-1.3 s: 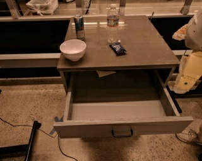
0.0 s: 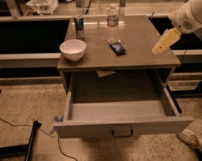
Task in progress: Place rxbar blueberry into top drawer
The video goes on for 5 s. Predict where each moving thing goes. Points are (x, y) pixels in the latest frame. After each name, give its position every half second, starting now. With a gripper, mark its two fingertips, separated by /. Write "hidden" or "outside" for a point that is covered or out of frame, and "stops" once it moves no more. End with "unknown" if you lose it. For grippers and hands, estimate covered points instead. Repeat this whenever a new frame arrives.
blue rxbar blueberry bar: (118, 48) (118, 48) (118, 48) (118, 48) (118, 48) (118, 47) (117, 47) (116, 46) (128, 36) (145, 22) (141, 34)
robot gripper: (154, 52)/(155, 48) (143, 50)/(145, 46) (133, 48)/(135, 45) (123, 49)/(125, 45) (116, 51)/(118, 46) (113, 52)/(118, 45) (113, 51)/(117, 45) (114, 49)/(116, 45) (128, 39)/(131, 32) (146, 27)/(150, 17) (142, 39)/(145, 29)

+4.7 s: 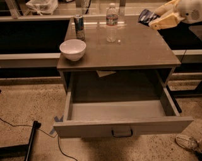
blue rxbar blueberry bar: (149, 19) (136, 41) (134, 52) (136, 57) (137, 65) (137, 75) (136, 82) (136, 88) (135, 94) (136, 97) (136, 101)
robot gripper: (150, 25)/(155, 14) (138, 46)/(140, 36) (135, 56)/(137, 47) (138, 61)/(140, 51) (139, 69)/(140, 59) (138, 80)/(139, 69) (138, 87)/(138, 76) (137, 92)/(137, 82) (136, 98)/(137, 88) (136, 100)/(137, 88) (136, 101)/(137, 88)

